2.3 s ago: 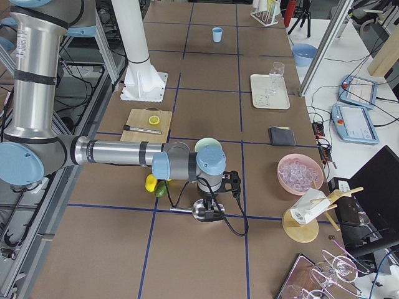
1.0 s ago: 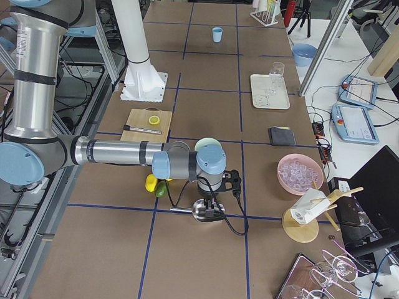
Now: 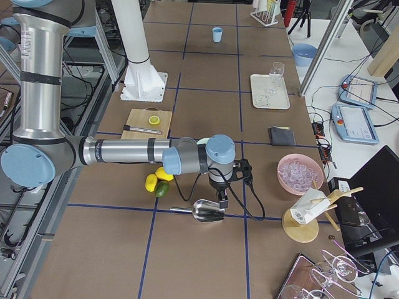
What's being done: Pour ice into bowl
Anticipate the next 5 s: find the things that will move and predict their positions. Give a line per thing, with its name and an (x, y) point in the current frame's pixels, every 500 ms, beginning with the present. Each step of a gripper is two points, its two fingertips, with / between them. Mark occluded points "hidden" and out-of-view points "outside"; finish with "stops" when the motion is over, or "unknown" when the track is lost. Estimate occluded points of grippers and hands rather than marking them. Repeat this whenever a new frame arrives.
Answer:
light green bowl: (208, 150) hidden hidden hidden (208, 150) (208, 150) (208, 150) (212, 141) (218, 127) (218, 112) (218, 96)
robot's right gripper: (218, 183)/(222, 204) (219, 181)/(223, 202) (221, 177)/(226, 197) (220, 156)/(226, 175) (211, 143)/(215, 160) (208, 149)/(211, 162) (207, 154)/(210, 166) (210, 157)/(210, 158) (218, 138)/(218, 139) (221, 110)/(221, 111) (218, 91)/(218, 92)

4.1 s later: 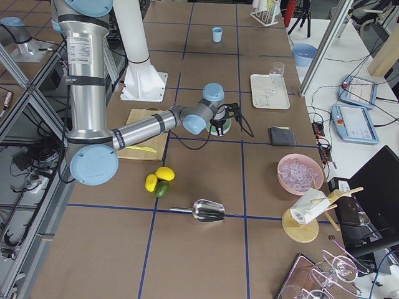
light green bowl: (219, 125) (218, 109) (218, 93) (218, 77) stops
robot's left gripper: outside outside outside outside outside outside outside outside outside outside/(231, 2) (230, 10)/(226, 14)
robot's right gripper: (220, 132)/(221, 133) (221, 105)/(221, 106) (218, 89)/(218, 89) (215, 83)/(215, 83) (214, 84)/(214, 85) (223, 78)/(221, 86) (237, 83)/(238, 95) (247, 111)/(253, 125) (242, 143)/(251, 159) (232, 162)/(242, 180) (228, 167)/(237, 185)

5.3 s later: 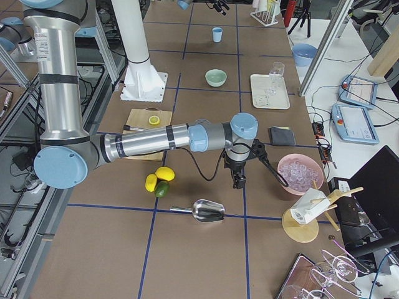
robot's left gripper: (227, 13)/(224, 18) (222, 20)/(221, 25) (219, 22)/(218, 28) (217, 25)/(216, 31) (216, 29)/(215, 35) (215, 34)/(214, 40) (215, 35)/(214, 41) (215, 35)/(214, 42) (215, 36)/(214, 43) (217, 35)/(216, 41) (218, 34)/(217, 40)

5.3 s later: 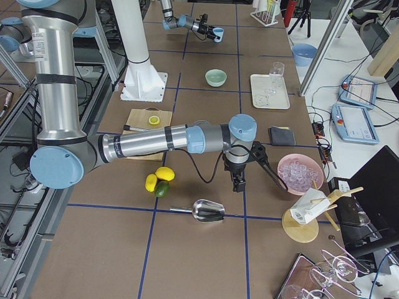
light blue cup: (218, 35) (220, 34) (222, 33) (225, 35) (232, 45) (234, 52) (229, 56) (226, 58) stops
robot's left gripper: (219, 36)/(218, 41) (219, 36)/(218, 41) (223, 33)/(221, 39) (228, 33)/(224, 41) (238, 44)/(233, 53) (239, 53)/(234, 62) (233, 56)/(227, 65) (231, 57)/(227, 64) (230, 59)/(226, 63) stops
robot's right gripper: (227, 171)/(235, 190) (227, 171)/(236, 190) (227, 172)/(235, 191) (227, 172)/(235, 192) (226, 174)/(233, 194) (225, 176)/(232, 196) (225, 178)/(231, 198) (224, 181)/(230, 201) (224, 183)/(229, 204) stops

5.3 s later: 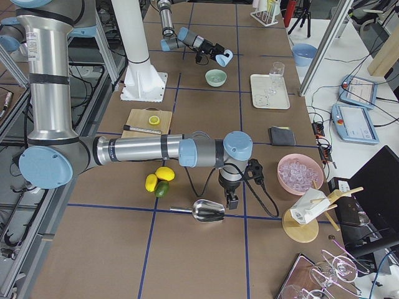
light blue cup: (224, 58) (231, 52) (237, 45) (233, 36) (229, 28) (225, 22) (222, 18) (222, 21) (222, 24) (220, 28) (219, 31)
robot's left gripper: (228, 59)/(225, 63) (234, 51)/(231, 58) (242, 45)/(236, 53) (240, 34)/(234, 42) (230, 30)/(224, 36) (222, 24)/(218, 28) (224, 20)/(222, 23) (224, 22)/(222, 25) (222, 27)/(221, 31) (220, 32)/(220, 37) (219, 34)/(218, 39)
robot's right gripper: (223, 185)/(229, 206) (224, 185)/(229, 206) (225, 184)/(231, 205) (225, 184)/(231, 205) (220, 190)/(224, 212) (217, 193)/(221, 215) stops

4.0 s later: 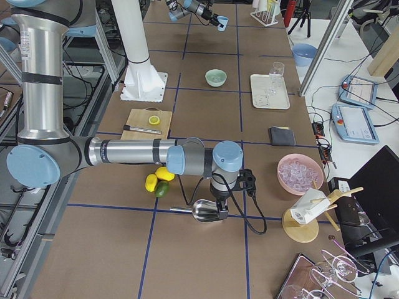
light blue cup: (222, 24) (220, 27) (219, 31) (218, 34) stops
robot's left gripper: (222, 27)/(221, 30) (221, 32)/(220, 36) (219, 34)/(218, 39) (218, 35)/(217, 39) (218, 34)/(217, 39) (219, 31)/(217, 36) (220, 27)/(219, 33) (220, 29)/(218, 35) (227, 24)/(223, 31) (238, 8)/(233, 17) outside/(236, 7)
robot's right gripper: (217, 192)/(220, 214) (217, 192)/(221, 215) (217, 192)/(221, 215) (217, 193)/(220, 215) (217, 193)/(221, 215) (217, 193)/(221, 215) (218, 192)/(221, 215) (223, 187)/(226, 209) (228, 180)/(233, 202) (229, 179)/(234, 201) (230, 173)/(237, 193)

